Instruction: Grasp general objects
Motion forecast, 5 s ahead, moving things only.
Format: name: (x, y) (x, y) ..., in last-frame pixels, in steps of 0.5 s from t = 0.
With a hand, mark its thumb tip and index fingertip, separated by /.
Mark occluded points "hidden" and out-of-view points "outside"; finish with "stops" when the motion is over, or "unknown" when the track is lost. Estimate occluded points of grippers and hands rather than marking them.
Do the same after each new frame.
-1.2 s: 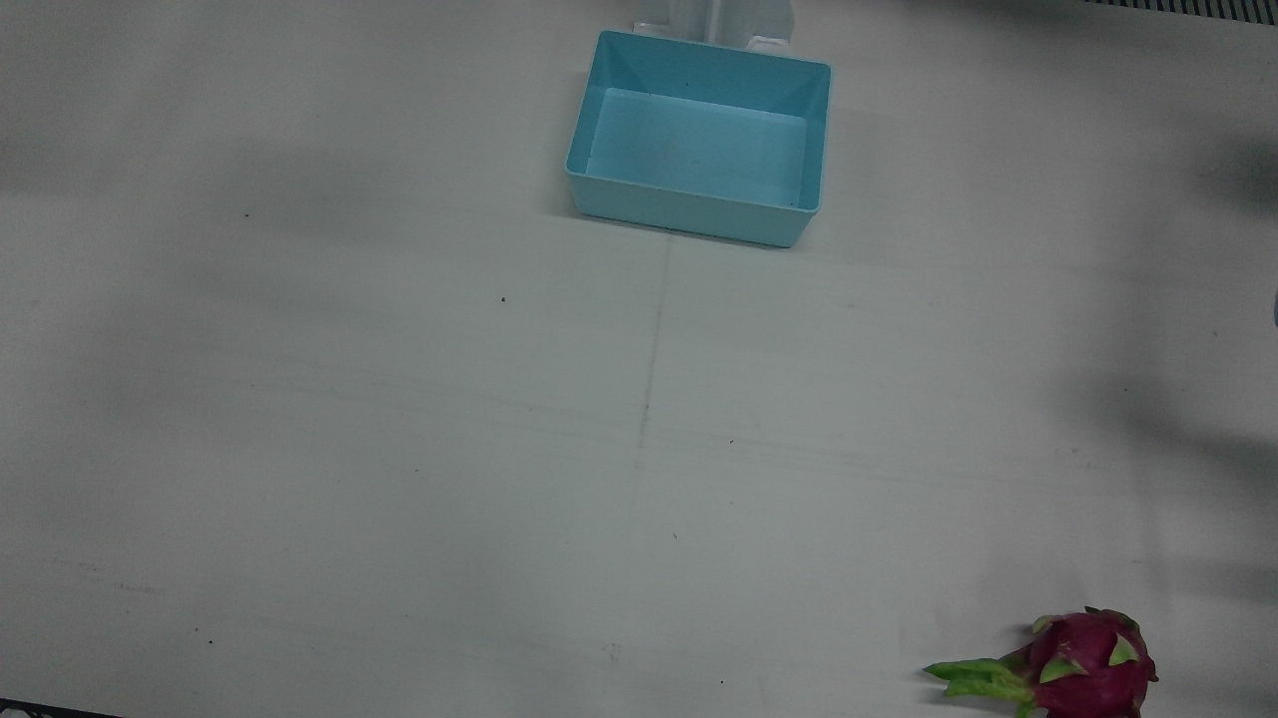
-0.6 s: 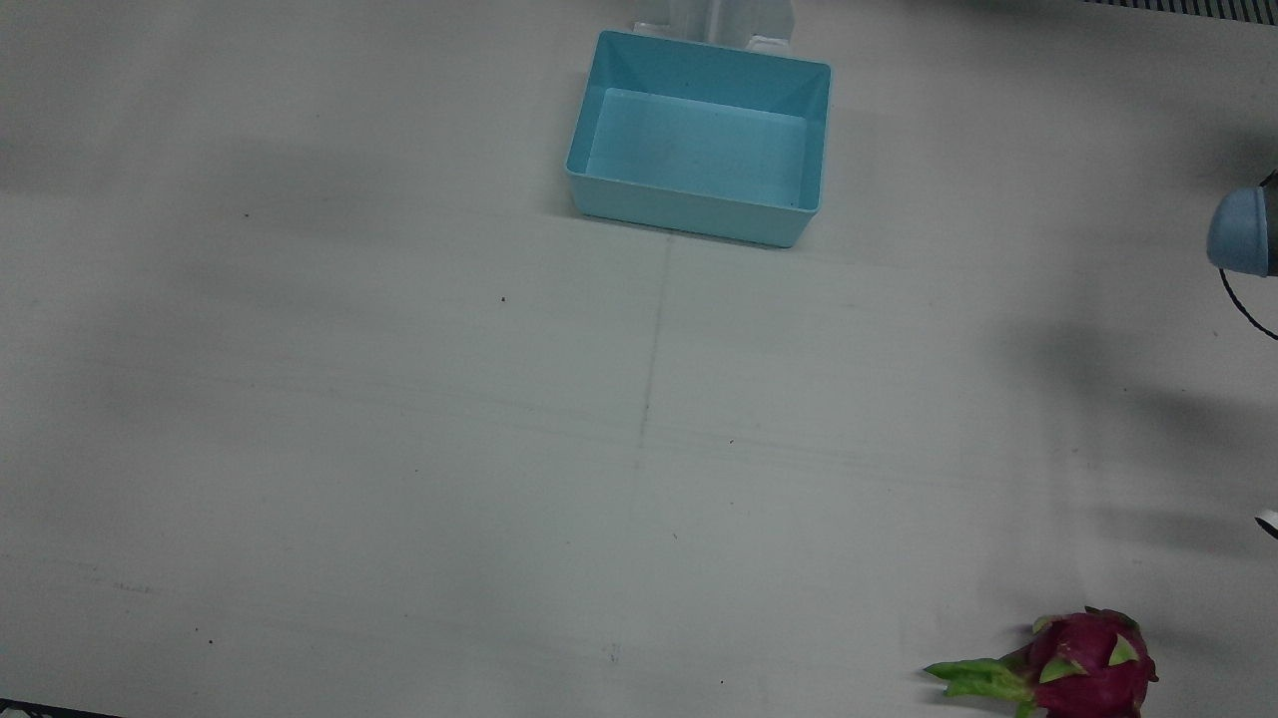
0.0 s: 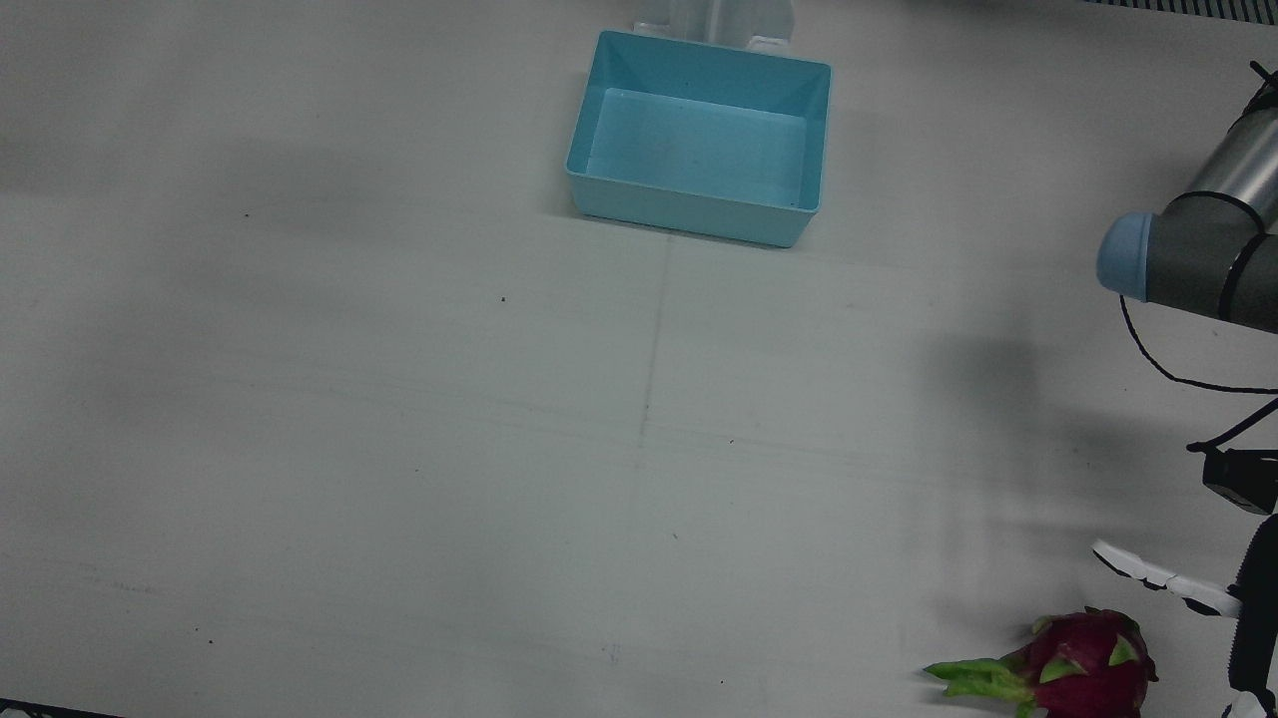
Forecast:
dragon fruit: (1070, 670) (1070, 670) (1070, 670) (1070, 670) (1070, 670) (1070, 670) (1068, 670) (1068, 670) (1062, 669) (1068, 658) (1078, 644)
five-fingered robot hand: (1094, 546)/(1178, 716) (1098, 568)/(1168, 716) (1098, 584)/(1157, 716) (1090, 584)/(1144, 716) (1082, 584)/(1131, 716) (1073, 583)/(1119, 716) (1063, 581)/(1107, 716) (1060, 575)/(1106, 716) (1048, 578)/(1100, 716) (1051, 574)/(1112, 707) (1059, 569)/(1129, 692)

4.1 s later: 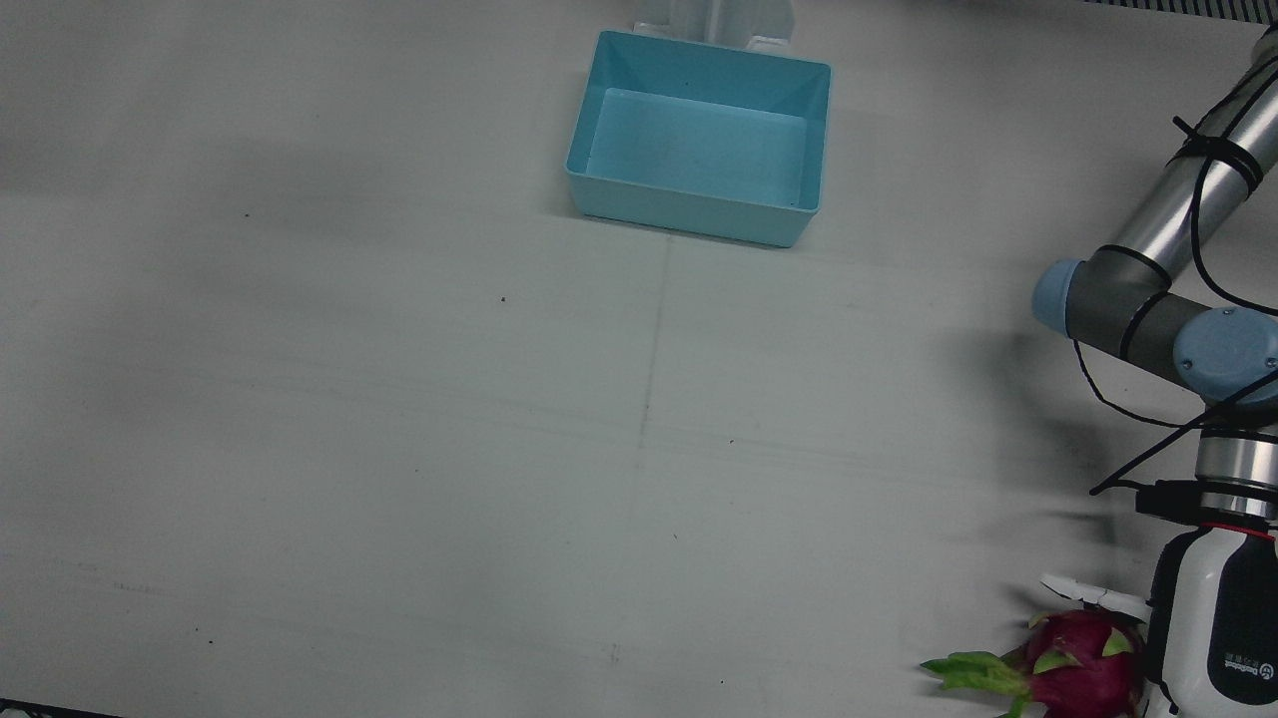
dragon fruit: (1060, 668) (1071, 655) (1081, 641) (1088, 621) (1045, 487) (1005, 355) (988, 228) (972, 101) hidden hidden hidden
five-fingered robot hand: (1044, 578)/(1098, 716) (1053, 573)/(1116, 703) (1061, 568)/(1134, 688) (1067, 555)/(1146, 667) (1049, 424)/(1079, 545) (1032, 295)/(1015, 422) (1027, 187)/(981, 287) (1022, 79)/(948, 153) (963, 21)/(876, 63) (857, 4)/(773, 11) (829, 0)/(729, 6)

